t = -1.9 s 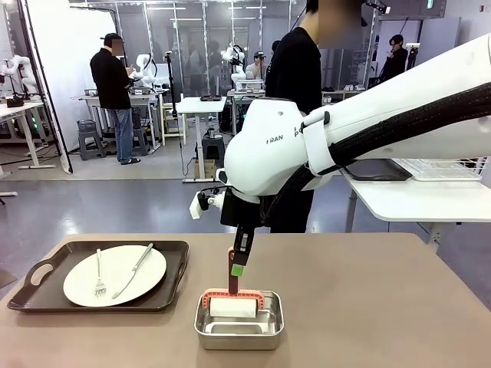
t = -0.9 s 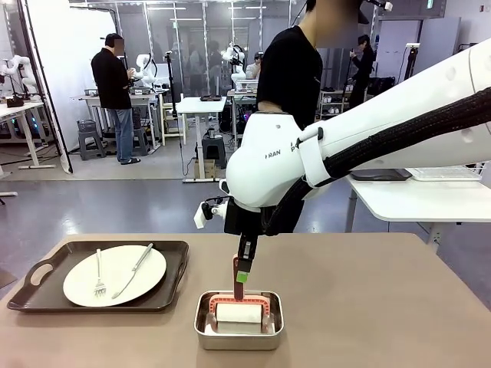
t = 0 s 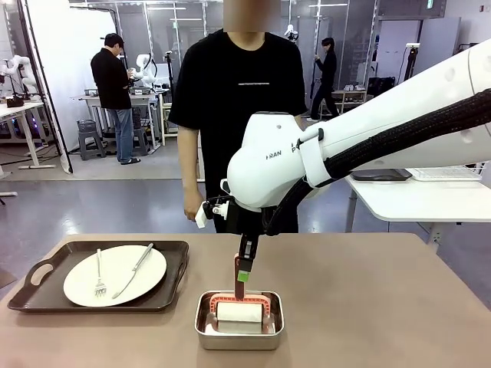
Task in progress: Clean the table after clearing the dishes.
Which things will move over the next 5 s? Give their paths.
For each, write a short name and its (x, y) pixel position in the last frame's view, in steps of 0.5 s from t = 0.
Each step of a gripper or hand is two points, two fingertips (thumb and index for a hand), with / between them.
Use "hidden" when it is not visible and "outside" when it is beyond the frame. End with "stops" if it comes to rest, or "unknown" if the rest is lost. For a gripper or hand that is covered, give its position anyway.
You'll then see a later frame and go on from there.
dark brown serving tray: (101, 276) (101, 276) (101, 276) (101, 276) (101, 276) (101, 276) (101, 276) (101, 276) (101, 276) (106, 273) (132, 261)
white plate: (115, 275) (115, 275) (115, 275) (115, 275) (115, 275) (115, 275) (115, 275) (115, 275) (115, 275) (120, 273) (143, 260)
silver fork: (100, 274) (100, 274) (100, 274) (100, 274) (100, 274) (100, 274) (100, 274) (100, 274) (100, 274) (104, 271) (128, 258)
silver table knife: (134, 271) (134, 271) (134, 271) (134, 271) (134, 271) (134, 271) (134, 271) (134, 271) (134, 271) (138, 268) (159, 257)
hand on the left: (199, 217)/(193, 222) (209, 215)/(203, 220) (227, 225)/(222, 229) (217, 227)/(212, 232) (206, 229)/(201, 235) (182, 229)/(176, 235) (173, 229)/(167, 234) (121, 225)/(111, 232) (81, 235)/(72, 241) (74, 240)/(65, 243) (101, 229)/(91, 233)
hand on the right: outside (301, 214)/(304, 222) (302, 230)/(308, 236) (288, 230)/(293, 237) (274, 230)/(278, 237) (273, 229)/(278, 236) (263, 229)/(268, 235) (227, 220)/(228, 226) (197, 234)/(201, 244) (188, 242)/(194, 251) (206, 234)/(212, 243)
robot's right gripper: (244, 274)/(243, 280) (247, 270)/(244, 284) (248, 258)/(243, 280) (249, 248)/(242, 273) (248, 247)/(242, 272) (248, 247)/(242, 272) (242, 241)/(235, 265) (265, 175)/(263, 177) (393, 201)/(416, 187) (475, 205)/outside outside

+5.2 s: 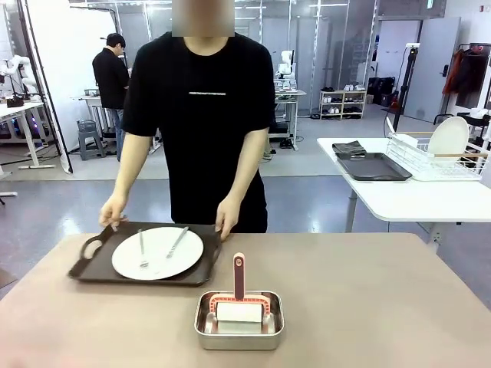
dark brown serving tray: (147, 254) (241, 225) (300, 189) (358, 153) (361, 157) (369, 164) (373, 165) stops
white plate: (157, 253) (245, 222) (300, 187) (354, 151) (356, 153) (366, 160) (370, 162) stops
silver fork: (142, 250) (229, 222) (292, 188) (354, 154) (356, 157) (366, 164) (371, 164) stops
silver table knife: (172, 250) (255, 219) (303, 184) (351, 149) (352, 151) (363, 159) (367, 160) stops
dark gray cloth: (349, 148) (349, 148) hidden hidden hidden (349, 148) (349, 148) (349, 148) (349, 148) (348, 141) (349, 115)
hand on the left: (115, 222)/(106, 226) (183, 204)/(176, 209) (265, 187)/(258, 192) (348, 170)/(340, 176) (355, 168)/(347, 173) (358, 173)/(351, 178) (342, 182)/(335, 187) (315, 192)/(305, 196) (319, 185)/(309, 189) (317, 191)/(307, 196) (338, 172)/(330, 179)
hand on the right: (217, 229)/(222, 239) (278, 199)/(285, 205) (300, 170)/(301, 177) (321, 141)/(318, 148) (326, 141)/(324, 147) (337, 146)/(334, 151) (333, 148)/(329, 153) (321, 147)/(319, 150) (331, 139)/(338, 138) (332, 138)/(343, 138) (332, 115)/(344, 105)
robot's left gripper: outside outside outside outside (14, 183)/(17, 206) (101, 166)/(104, 167) (170, 202)/(177, 185) (199, 228)/(207, 207) (196, 224)/(203, 204) (224, 243)/(228, 220) (235, 254)/(237, 229)

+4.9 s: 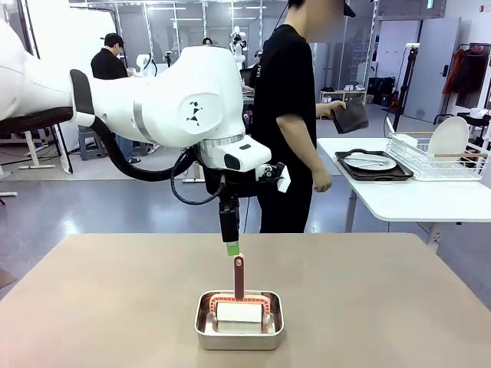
pink lint roller: (239, 295) (239, 295) (239, 295) (239, 295) (239, 295) (239, 295) (239, 293) (237, 280) (235, 268) (226, 254) (195, 243)
silver table knife: (367, 160) (367, 160) (364, 152) (361, 139) (360, 130) (362, 122) (363, 115) (360, 113) (356, 111) (362, 108) (394, 106)
dark gray cloth: (350, 116) (350, 128) (355, 136) (360, 136) (363, 133) (365, 129) (365, 126) (355, 126) (346, 126) (340, 127) (348, 133)
hand on the left: (330, 185)/(321, 190) (353, 143)/(348, 153) (360, 129)/(358, 141) (364, 123)/(364, 136) (367, 120)/(368, 132) (370, 119)/(371, 130) (370, 117)/(372, 128) (364, 117)/(364, 128) (358, 117)/(357, 127) (353, 118)/(352, 129) (355, 126)/(357, 136)
hand on the right: (333, 116)/(344, 107) (332, 128)/(342, 123) (336, 136)/(345, 135) (341, 134)/(350, 135) (344, 130)/(351, 131) (343, 123)/(350, 125) (344, 118)/(350, 119) (347, 116)/(354, 114) (350, 114)/(359, 109) (360, 109)/(369, 103) (390, 103)/(395, 99)
robot's left gripper: (235, 252)/(236, 227) (242, 266)/(242, 241) (246, 279)/(247, 254) (243, 282)/(245, 258) (239, 284)/(243, 259) (239, 286)/(241, 270) (239, 282)/(240, 277) (240, 281)/(240, 278) (239, 280)/(240, 275) (229, 235)/(230, 230) (189, 223)/(185, 220)

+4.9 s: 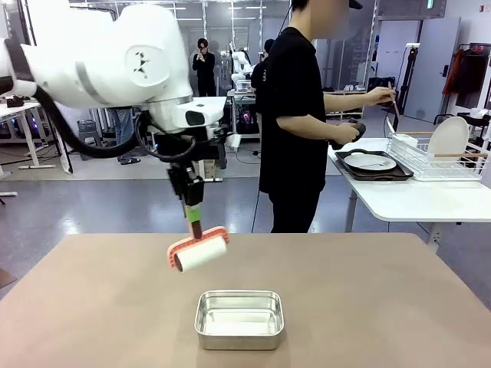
pink lint roller: (197, 238) (187, 260) (187, 262) (186, 256) (177, 262) (179, 267) (176, 271) (168, 271) (154, 272) (144, 273) (137, 273)
silver fork: (371, 164) (371, 164) (371, 164) (371, 160) (367, 141) (360, 116) (355, 122) (356, 123) (355, 126) (355, 125) (355, 120)
silver table knife: (394, 100) (394, 133) (396, 137) stops
hand on the right: (390, 98)/(394, 94) (392, 122)/(398, 119) (380, 130)/(386, 127) (362, 160)/(370, 159) (357, 142)/(364, 141) (348, 116)/(353, 117) (341, 119)/(346, 122) (340, 119)/(346, 122) (339, 121)/(345, 125) (344, 120)/(351, 121) (353, 117)/(361, 112)
robot's left gripper: (198, 218)/(195, 214) (186, 241)/(178, 240) (186, 243)/(178, 242) (182, 235)/(174, 237) (171, 246)/(165, 249) (171, 251)/(166, 255) (169, 256)/(163, 259) (157, 257)/(155, 259) (142, 258)/(137, 262) (127, 258)/(122, 262) (124, 258)/(119, 262)

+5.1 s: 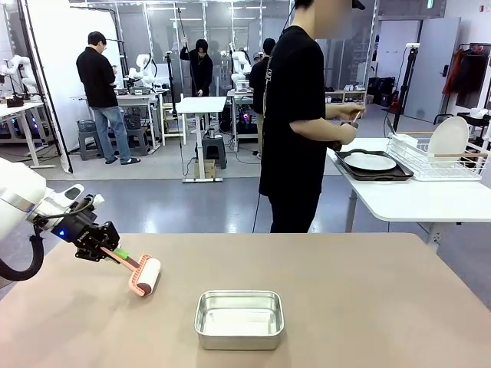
pink lint roller: (136, 273) (131, 273) (127, 274) (110, 274) (88, 274) (65, 272) (54, 263) (45, 252) (46, 240) (51, 236) (51, 236)
white plate: (370, 162) (370, 162) (370, 162) (370, 161) (370, 159) (370, 146) (366, 141) (362, 138) (359, 139) (359, 138) (359, 132)
silver fork: (355, 120) (371, 123) (387, 127) (394, 133) stops
dark gray cloth: (342, 136) (345, 139) (348, 142) (353, 143) (361, 139) (361, 140) (356, 139) (350, 137) (363, 135) (353, 139) (354, 132)
hand on the left: (354, 128)/(352, 139) (356, 133)/(355, 144) (358, 138)/(357, 150) (365, 139)/(361, 151) (370, 131)/(369, 144) (358, 130)/(363, 141) (351, 131)/(356, 141) (346, 133)/(351, 141) (360, 130)/(365, 137) (349, 134)/(354, 142) (358, 131)/(360, 140)
hand on the right: (355, 117)/(363, 110) (367, 121)/(375, 116) (379, 126)/(387, 122) (346, 145)/(352, 148) (343, 147)/(348, 152) (343, 139)/(349, 146) (340, 135)/(347, 142) (336, 133)/(344, 140) (334, 134)/(341, 141) (334, 133)/(341, 140) (336, 126)/(344, 133)
robot's left gripper: (124, 258)/(120, 262) (124, 259)/(119, 262) (116, 260)/(111, 263) (99, 260)/(95, 264) (76, 260)/(73, 263) (50, 258)/(46, 260) (31, 253)/(26, 254) (34, 237)/(29, 238) (36, 219)/(30, 220) (43, 219)/(37, 219) (41, 219)/(35, 219)

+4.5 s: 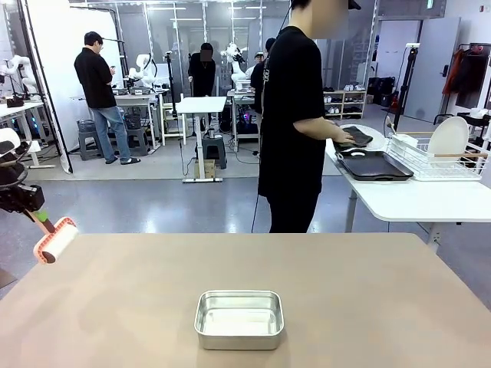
pink lint roller: (51, 236) (51, 236) (51, 236) (51, 236) (64, 224) (154, 199) (206, 225) (215, 254) (224, 271) (234, 280) (244, 289)
white plate: (359, 138) (359, 132) (359, 127) (359, 121) (417, 110) (432, 134) (435, 140) stops
dark gray cloth: (353, 139) (354, 132) (355, 124) (357, 117) (349, 130) (347, 147) stops
hand on the left: (349, 134)/(354, 142) (358, 131)/(360, 140) (367, 129)/(365, 139) (376, 126)/(371, 137) (426, 94)/(422, 105) (444, 111)/(450, 113) (447, 116)/(455, 117) (333, 171)/(335, 176) outside outside outside
hand on the right: (334, 133)/(341, 140) (336, 126)/(344, 133) (338, 120)/(348, 126) (341, 114)/(351, 119) (335, 127)/(343, 130) (334, 143)/(340, 146) outside outside outside outside (307, 210)/(310, 217)
robot's left gripper: (43, 219)/(37, 219) (41, 219)/(35, 219) (42, 219)/(35, 219) (42, 219)/(35, 219) (61, 206)/(55, 205) (149, 185)/(147, 181) (202, 213)/(203, 206) (220, 246)/(221, 239) (225, 260)/(225, 253) (237, 272)/(237, 265) (245, 278)/(245, 271)

